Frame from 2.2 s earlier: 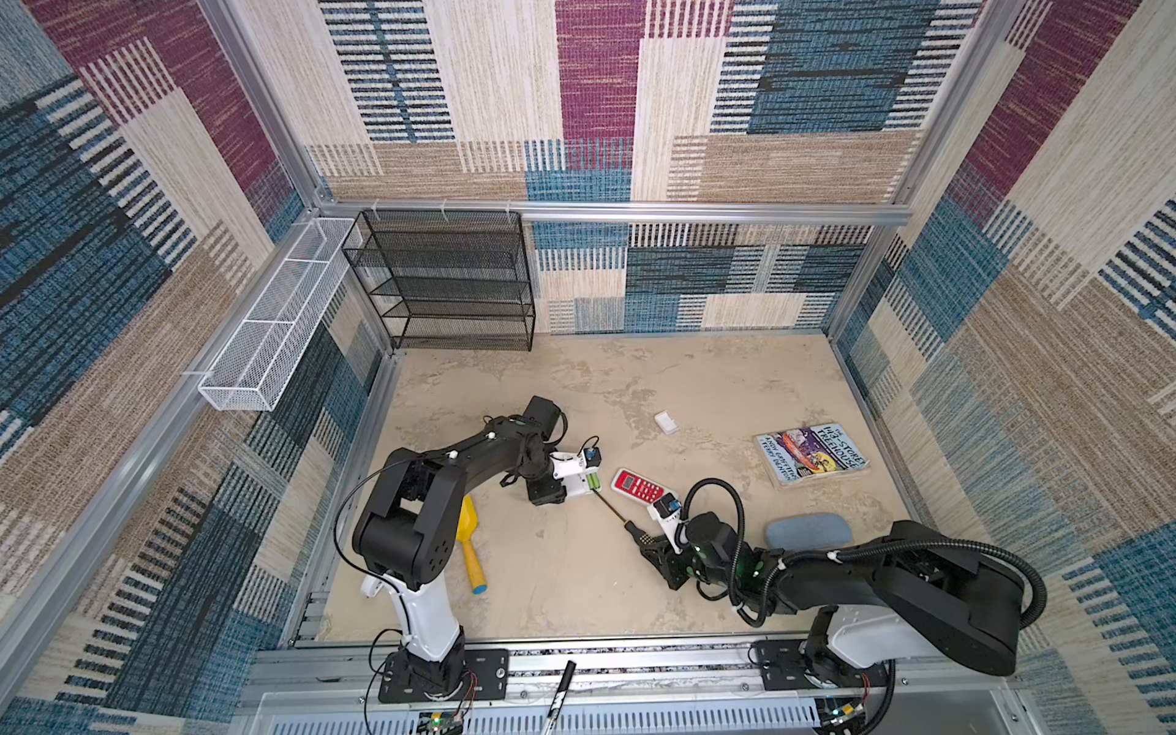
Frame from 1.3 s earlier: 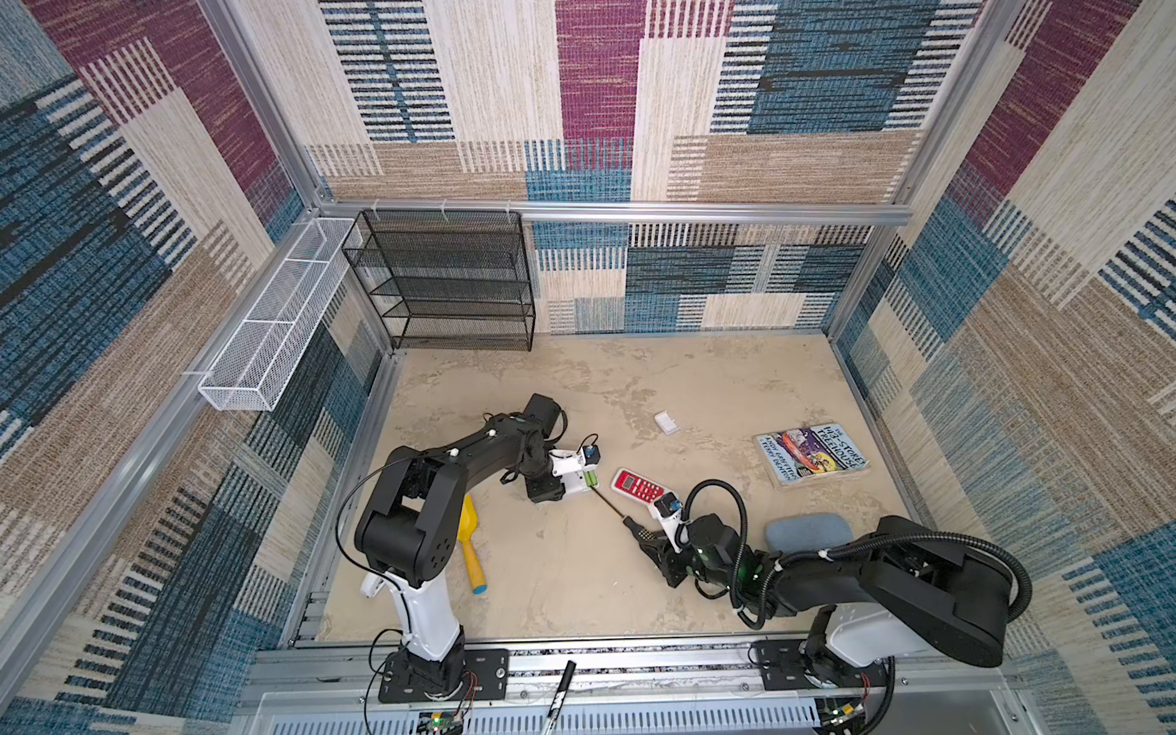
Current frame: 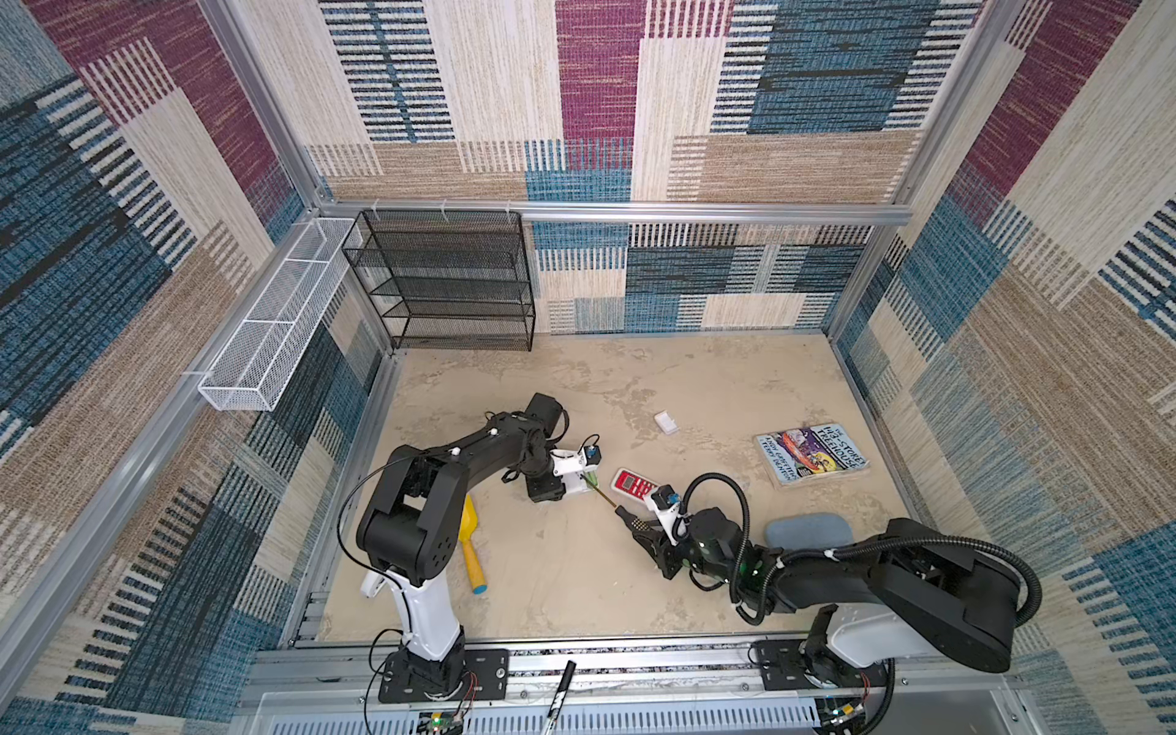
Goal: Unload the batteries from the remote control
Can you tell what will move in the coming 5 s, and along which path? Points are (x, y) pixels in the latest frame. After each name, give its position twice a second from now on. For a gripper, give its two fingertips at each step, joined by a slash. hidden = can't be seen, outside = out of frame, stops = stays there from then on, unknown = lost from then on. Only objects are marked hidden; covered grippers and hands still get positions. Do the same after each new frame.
robot's left gripper: (552, 479)/(556, 503) (552, 479)/(557, 502) (552, 479)/(557, 502) (552, 478)/(557, 501) (551, 478)/(554, 501) (549, 481)/(553, 505) (546, 489)/(555, 511) stops

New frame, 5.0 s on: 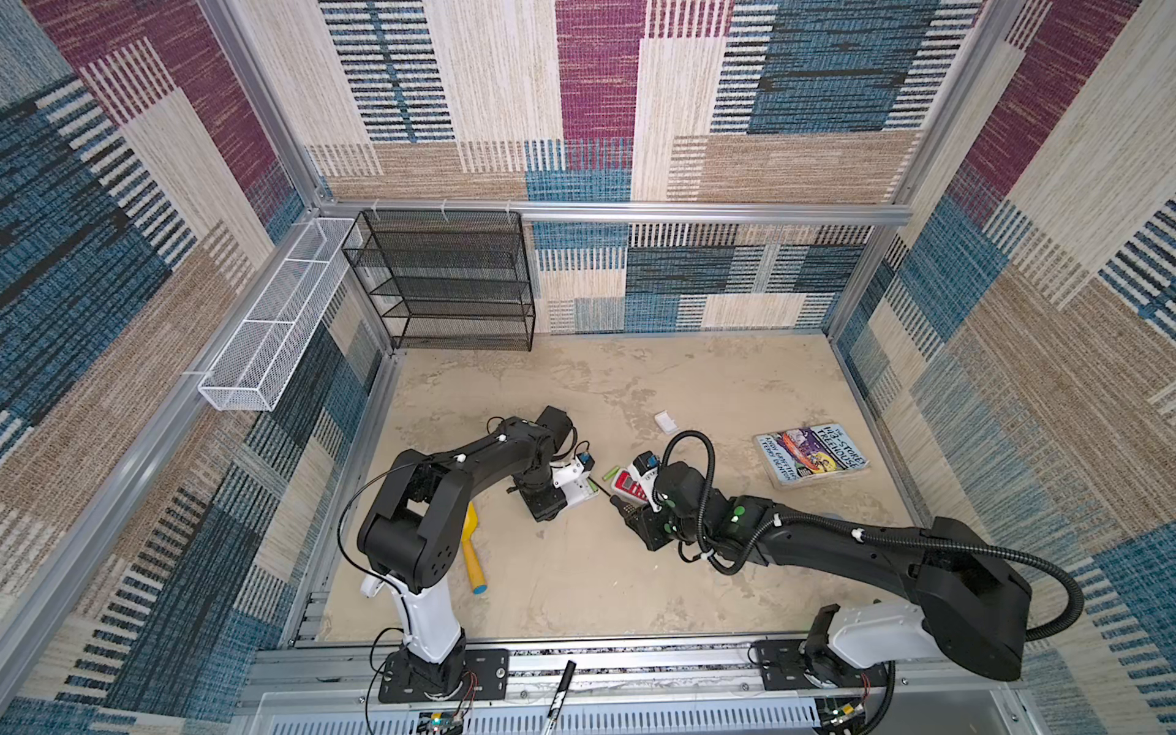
black and yellow screwdriver: (621, 509) (621, 509) (621, 511) (621, 513) (636, 496) (649, 478) (661, 459) stops
robot's left gripper: (539, 497)/(552, 519) (543, 501)/(559, 520) (546, 508)/(565, 526) (551, 510)/(569, 528) (548, 439)/(584, 465) (522, 398)/(560, 414) (526, 406)/(564, 422) (539, 419)/(575, 440) (556, 463)/(583, 496) (561, 481)/(587, 515) (561, 488)/(582, 512)
robot's right gripper: (627, 521)/(636, 516) (630, 526)/(640, 522) (624, 531)/(634, 527) (625, 528)/(635, 524) (637, 495)/(647, 491) (638, 460)/(647, 457) (665, 480)/(675, 478) (669, 478)/(681, 476) (667, 475)/(689, 471) (664, 459)/(695, 453) (665, 456)/(696, 449)

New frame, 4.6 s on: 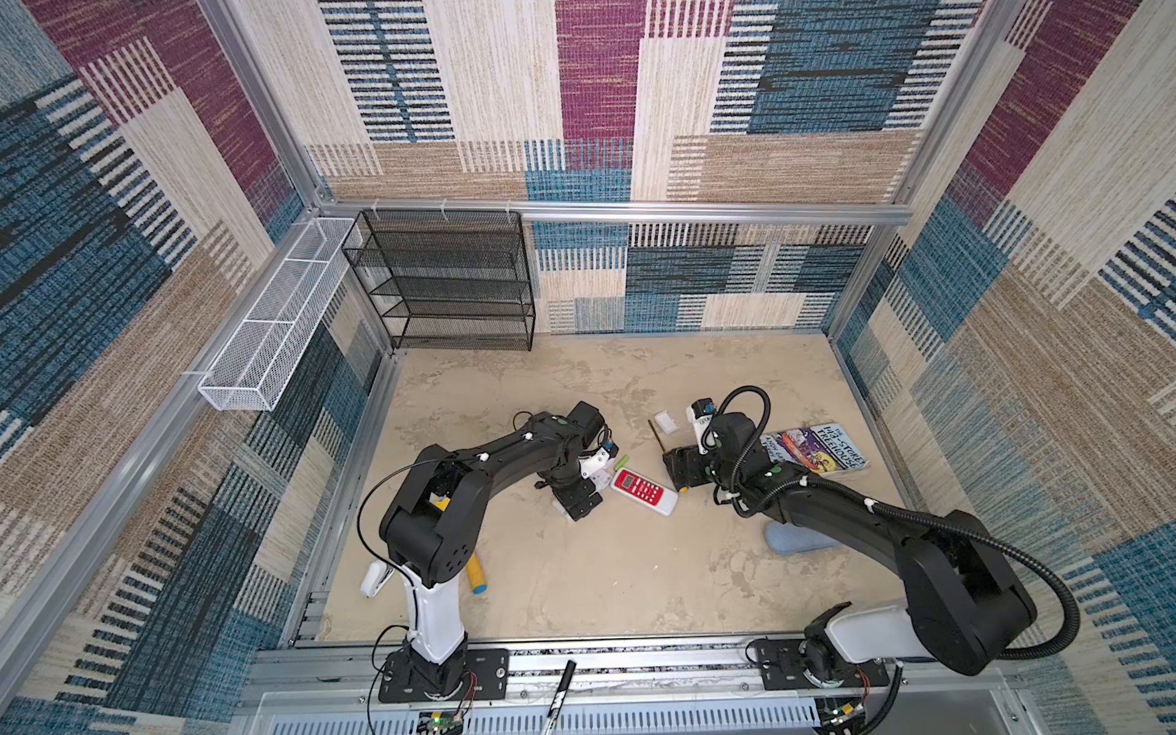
white remote control: (582, 489) (574, 481) (559, 470) (538, 460) (535, 462) (533, 463) hidden hidden hidden hidden hidden
robot's left gripper: (560, 482)/(586, 514) (558, 486)/(578, 508) (525, 466)/(545, 483) (505, 452)/(538, 476) (495, 425)/(538, 439) (519, 436)/(561, 455) (532, 453)/(576, 469) (530, 447)/(575, 463) (543, 437)/(579, 464) (547, 435)/(577, 469) (552, 435)/(579, 473)
robot's right gripper: (665, 457)/(696, 450) (666, 457)/(697, 450) (666, 461)/(697, 454) (664, 462)/(694, 455) (659, 459)/(689, 450) (650, 472)/(673, 455) (630, 497)/(647, 475) (631, 502)/(646, 482) stops

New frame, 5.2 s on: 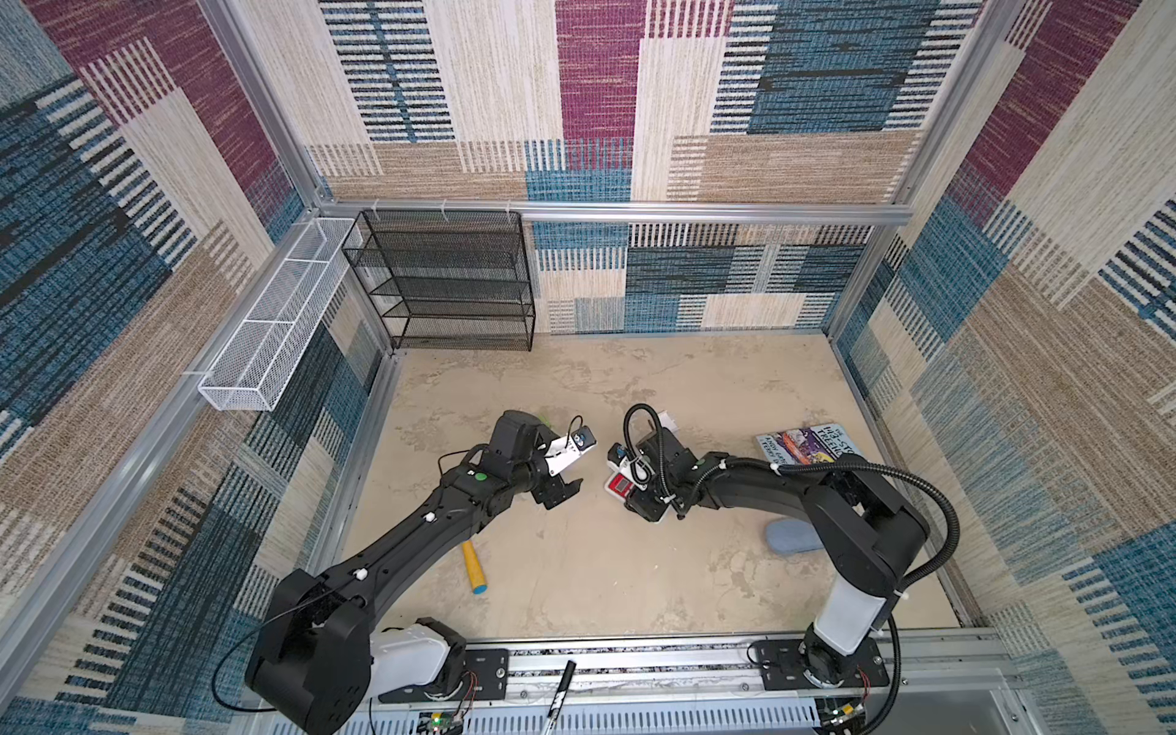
red and white remote control: (634, 492) (630, 485) (623, 481) (623, 486) (625, 489) (625, 491) (612, 494) (603, 483) (607, 480) (608, 474) (610, 465)
white battery cover: hidden hidden hidden hidden hidden hidden (636, 502) (627, 487) (631, 482) (632, 474) (632, 463)
robot's left gripper: (558, 440)/(580, 479) (575, 452)/(581, 497) (595, 452)/(592, 488) (604, 460)/(599, 478) (607, 460)/(603, 468) (604, 463)/(600, 470) (586, 474)/(584, 484) (578, 478)/(577, 488) (584, 476)/(583, 486) (587, 473)/(586, 484) (583, 443)/(586, 477)
robot's right gripper: (628, 505)/(640, 488) (622, 496)/(633, 477) (615, 494)/(623, 474) (616, 496)/(622, 476) (617, 496)/(623, 476) (617, 486)/(627, 457) (644, 469)/(661, 440) (646, 487)/(656, 454) (629, 493)/(634, 465) (622, 483)/(623, 472) (620, 473)/(622, 464)

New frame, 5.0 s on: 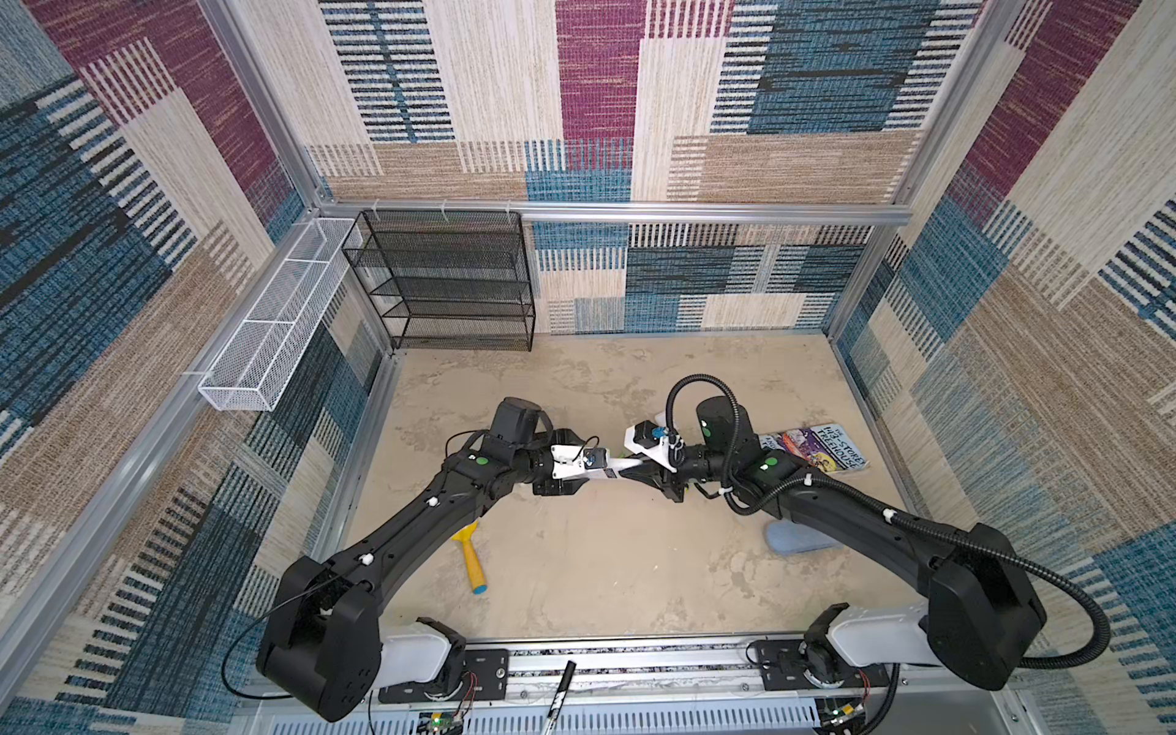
red and white remote control: (610, 465) (616, 445) (614, 437) (614, 436) (613, 441) (612, 448) (610, 454) stops
white battery cover: (632, 463) (638, 443) (636, 436) (636, 435) (635, 438) (633, 443) stops
robot's left gripper: (583, 443)/(586, 477) (571, 416)/(587, 464) (585, 411)/(600, 461) (592, 412)/(602, 454) (593, 421)/(599, 449) (590, 429)/(596, 458) (582, 442)/(590, 470) stops
robot's right gripper: (620, 473)/(622, 464) (628, 447)/(631, 441) (626, 438)/(628, 434) (626, 441)/(628, 437) (626, 442)/(628, 438) (628, 450)/(635, 437) (632, 449)/(641, 437) (623, 450)/(628, 443) stops

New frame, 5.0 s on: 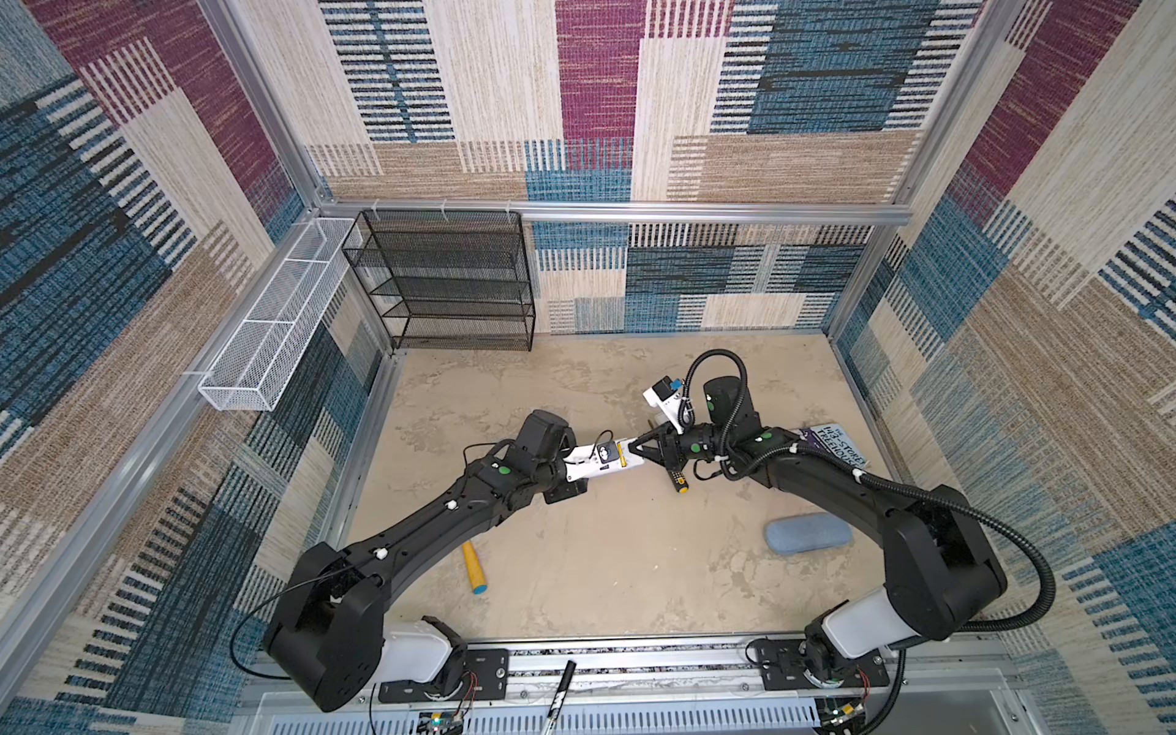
red and white remote control: (608, 458) (608, 458) (602, 463) (597, 475) (602, 489) (607, 499) stops
white battery cover: (638, 450) (641, 450) (659, 442) (685, 441) (693, 455) (694, 460) (691, 463) hidden hidden hidden hidden
robot's left gripper: (577, 449)/(585, 477) (576, 451)/(584, 478) (573, 457)/(582, 484) (576, 467)/(583, 494) (581, 479)/(586, 507) (587, 489)/(589, 516) stops
robot's right gripper: (630, 447)/(633, 444) (631, 447)/(632, 447) (645, 428)/(646, 427) (686, 440)/(688, 440) (691, 446)/(692, 445) (690, 453)/(699, 452) (666, 444)/(680, 439) (641, 474)/(655, 467) (632, 477)/(641, 473) (629, 481)/(637, 477) (625, 484)/(633, 480)

